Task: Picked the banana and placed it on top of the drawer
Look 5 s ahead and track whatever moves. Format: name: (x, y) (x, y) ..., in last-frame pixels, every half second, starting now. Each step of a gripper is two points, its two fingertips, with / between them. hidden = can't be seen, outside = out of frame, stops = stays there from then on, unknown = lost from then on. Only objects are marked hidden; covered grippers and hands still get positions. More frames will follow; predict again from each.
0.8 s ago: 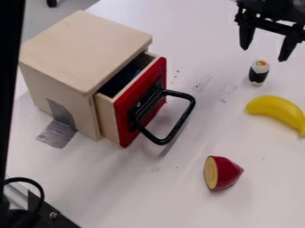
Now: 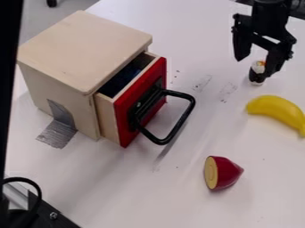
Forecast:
yellow toy banana: (279, 111) (279, 111) (279, 111) (281, 114) (281, 114) (268, 70) (227, 43) (181, 29) (144, 23) (122, 31) (99, 38)
black robot gripper: (239, 60)/(267, 77) (250, 67)/(267, 88) (261, 85)/(274, 109) (263, 102)/(273, 127) (264, 108)/(275, 129) (247, 74)/(264, 86) (206, 53)/(225, 61) (160, 41)/(182, 47) (124, 35)/(147, 41) (101, 41)/(124, 48) (78, 46)/(102, 54)

